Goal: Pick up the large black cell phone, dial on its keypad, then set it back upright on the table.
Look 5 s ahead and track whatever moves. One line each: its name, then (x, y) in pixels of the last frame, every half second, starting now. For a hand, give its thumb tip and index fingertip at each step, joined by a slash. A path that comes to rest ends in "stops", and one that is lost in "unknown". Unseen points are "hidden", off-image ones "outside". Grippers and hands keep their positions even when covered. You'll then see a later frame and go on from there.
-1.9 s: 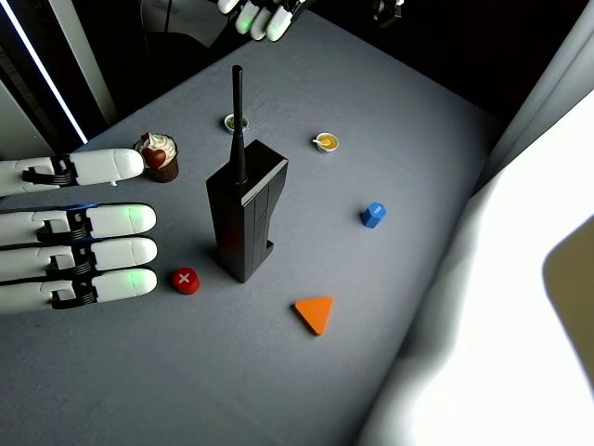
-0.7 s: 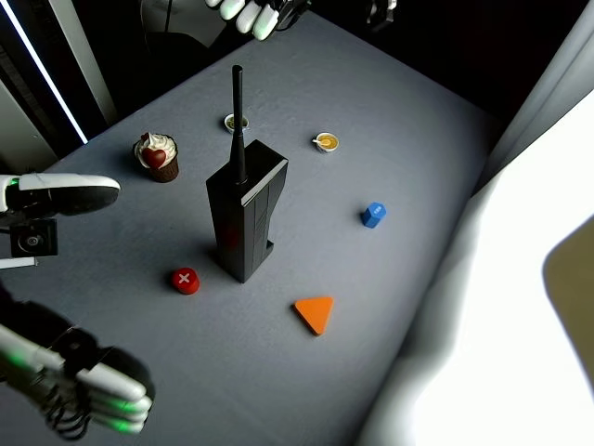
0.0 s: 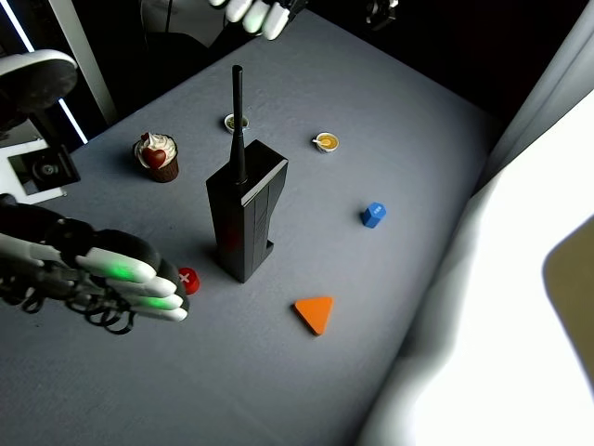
left robot hand: (75, 71)/(158, 266) (107, 107)/(180, 308) (150, 147)/(210, 325) (183, 148)/(244, 301) (203, 138)/(272, 285) (217, 129)/(293, 265) (220, 103)/(308, 246) (238, 125)/(312, 266) (241, 136)/(315, 270) (246, 138)/(316, 262) (249, 132)/(320, 255)
right robot hand: (236, 0)/(214, 5) (233, 0)/(212, 23) (233, 0)/(211, 29) (232, 0)/(210, 31) (230, 0)/(208, 33) (229, 0)/(207, 35) (228, 0)/(206, 37) (227, 0)/(205, 41) (228, 0)/(206, 42) stops

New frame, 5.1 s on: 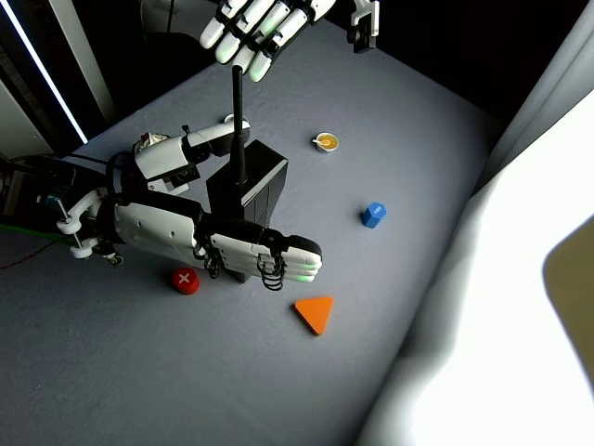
large black cell phone with antenna: (245, 201) (246, 201) (247, 201) (248, 195) (249, 183) (248, 136) (235, 129) (210, 110) (202, 100) (208, 92) (220, 78)
left robot hand: (250, 130)/(321, 254) (254, 133)/(323, 252) (257, 135)/(323, 235) (259, 136)/(310, 167) (260, 125)/(276, 129) (249, 72)/(271, 70) (226, 59)/(249, 53) (190, 28)/(221, 14) (164, 9)/(197, 4) (164, 1)/(200, 0) (181, 0)/(216, 0)
right robot hand: (226, 0)/(204, 46) (226, 0)/(204, 47) (226, 0)/(203, 48) (227, 0)/(204, 51) (228, 1)/(205, 52) (228, 2)/(206, 54) (228, 0)/(205, 44) (237, 0)/(212, 42) (248, 13)/(221, 48) (261, 24)/(232, 61) (275, 37)/(245, 82)

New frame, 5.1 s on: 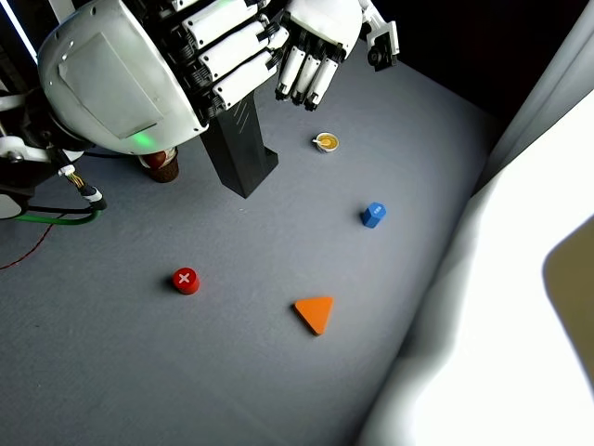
large black cell phone with antenna: (222, 74) (226, 61) (216, 62) (217, 64) (219, 96) (220, 127) (218, 155) (203, 166) (200, 172) (207, 177) (212, 184)
left robot hand: (184, 0)/(219, 0) (190, 0)/(226, 0) (187, 0)/(225, 0) (187, 0)/(225, 0) (202, 29)/(237, 25) (217, 58)/(249, 50) (225, 83)/(257, 73) (205, 97)/(246, 82) (200, 104)/(234, 90) (208, 110)/(233, 97) (214, 117)/(241, 104)
right robot hand: (278, 40)/(248, 86) (288, 48)/(259, 103) (281, 46)/(250, 98) (281, 17)/(247, 45) (272, 11)/(237, 32) (263, 5)/(227, 20) (254, 0)/(217, 10) (249, 0)/(209, 8) (246, 0)/(204, 8) (246, 0)/(204, 10) (246, 0)/(208, 16)

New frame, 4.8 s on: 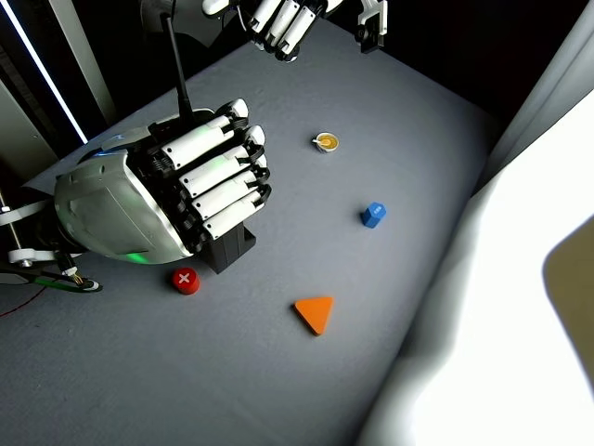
left robot hand: (213, 115)/(240, 101) (216, 119)/(242, 107) (217, 125)/(243, 113) (217, 127)/(242, 116) (217, 128)/(241, 118) (214, 129)/(238, 119) (213, 128)/(238, 124) (213, 126)/(238, 129) (213, 125)/(238, 135) (196, 101)/(269, 125) (171, 72)/(283, 129)
right robot hand: (246, 0)/(206, 12) (246, 0)/(210, 21) (246, 0)/(211, 27) (246, 0)/(213, 35) (246, 0)/(215, 40) (246, 0)/(215, 43) (247, 0)/(216, 40) (247, 0)/(217, 35) (248, 0)/(218, 30) stops

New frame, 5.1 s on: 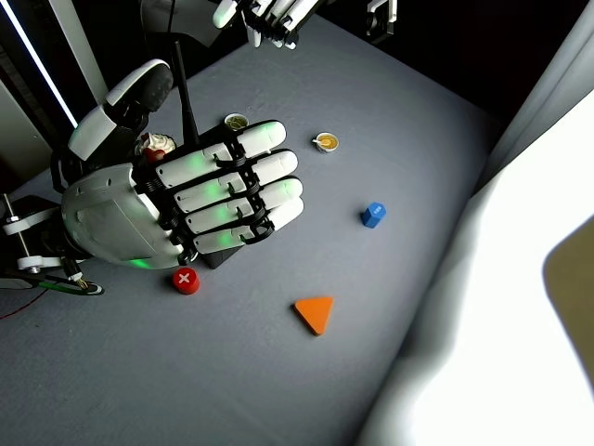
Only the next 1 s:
left robot hand: (165, 65)/(284, 131) (139, 37)/(277, 119) (80, 11)/(239, 85)

